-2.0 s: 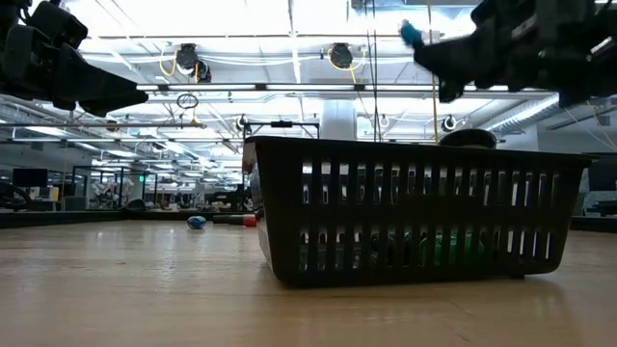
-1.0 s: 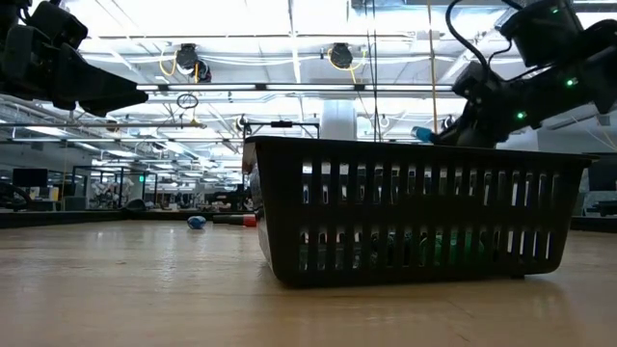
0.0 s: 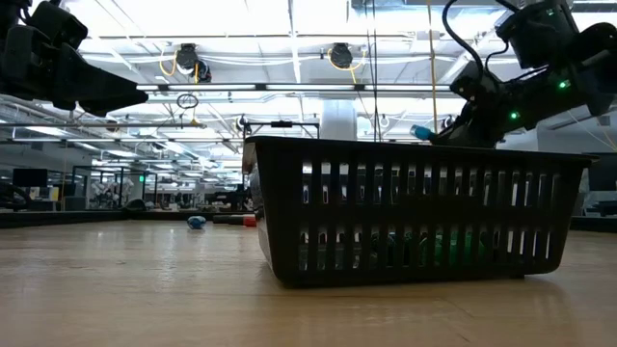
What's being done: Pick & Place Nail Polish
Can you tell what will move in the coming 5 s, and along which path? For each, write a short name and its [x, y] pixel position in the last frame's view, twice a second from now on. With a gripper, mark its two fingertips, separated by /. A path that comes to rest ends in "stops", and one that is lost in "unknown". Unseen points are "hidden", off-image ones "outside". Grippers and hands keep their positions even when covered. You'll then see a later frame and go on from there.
blue nail polish bottle: [428, 136] [413, 143] [417, 81] [421, 32] hidden hidden hidden [374, 59] [342, 210] [339, 248] [339, 248]
robot's right gripper: [436, 144]/[438, 141] [417, 151]/[419, 150] [404, 128]/[405, 132] [435, 13]/[429, 21] outside outside outside [395, 78]/[378, 94] [399, 74]/[369, 102] [328, 121]/[328, 122] [346, 182]/[354, 185]

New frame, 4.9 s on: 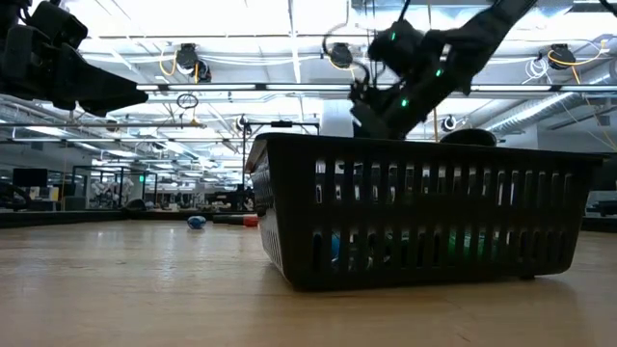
robot's right gripper: [342, 171]/[349, 173] [338, 219]/[346, 219] [362, 213]/[367, 213] [364, 209]/[364, 206] [366, 232]/[370, 228] [368, 235]/[371, 232] [360, 230]/[362, 227] [355, 230]/[357, 227] [357, 249]/[358, 247] [355, 237]/[359, 233] [367, 243]/[371, 237]

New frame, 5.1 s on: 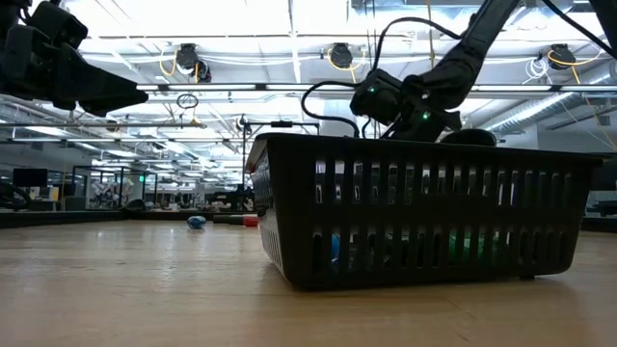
pale pink nail polish bottle: hidden hidden hidden hidden [400, 99] [416, 71] hidden hidden [438, 30] [406, 83] [416, 83]
robot's right gripper: [372, 246]/[377, 240] [381, 252]/[384, 248] [388, 254]/[388, 252] [373, 199]/[373, 198] [371, 104]/[370, 107] [399, 42]/[393, 48] outside outside outside/[391, 2] [396, 76]/[399, 76] [401, 69]/[404, 69]

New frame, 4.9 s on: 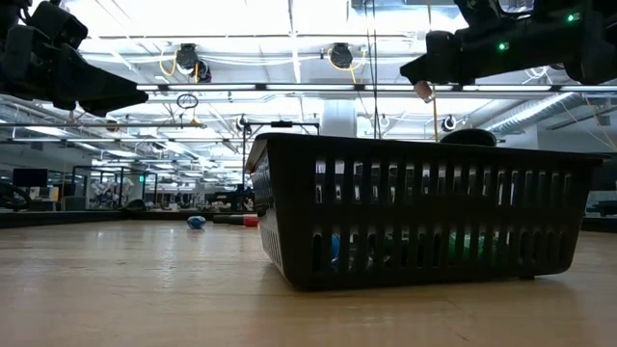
pale pink nail polish bottle: [417, 84] [410, 77] [407, 76] [403, 75] [400, 73] [400, 66] [406, 42] [427, 6] hidden hidden [465, 1]
robot's right gripper: [403, 71]/[406, 71] [394, 61]/[397, 62] [392, 59]/[394, 60] [385, 58]/[387, 60] [383, 57]/[384, 59] [379, 47]/[380, 50] [386, 15]/[383, 21] outside outside outside outside

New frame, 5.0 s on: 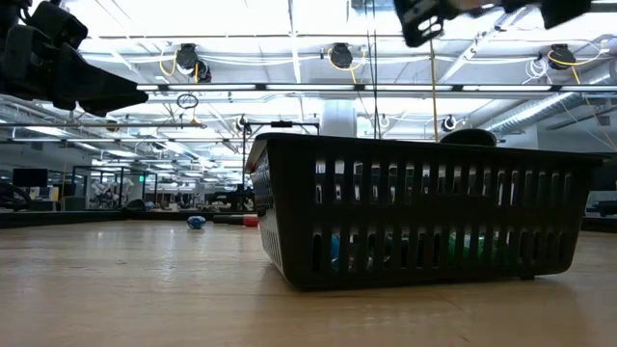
pale pink nail polish bottle: [465, 1] [405, 44] [310, 114] [326, 170] [341, 227] [347, 250] stops
robot's right gripper: outside [330, 2]/[319, 19] [334, 12]/[305, 56] [324, 7]/[304, 44] [307, 161]/[314, 164] [312, 206]/[325, 204] [317, 233]/[329, 232] [324, 241]/[332, 238] [327, 247]/[333, 245] [345, 259]/[348, 256] [348, 259]/[350, 256]

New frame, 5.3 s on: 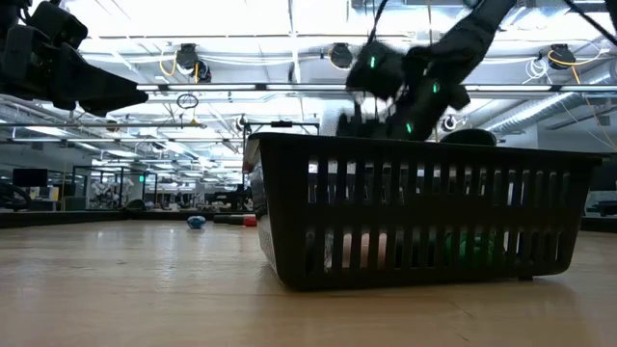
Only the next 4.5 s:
red nail polish bottle: hidden hidden [404, 77] hidden hidden [411, 36] [411, 83] [407, 93] stops
robot's right gripper: [346, 215]/[347, 215] [370, 148]/[370, 150] [401, 73]/[397, 82] outside outside [409, 19]/[401, 30] [408, 96]/[408, 89] [404, 101]/[405, 90] stops

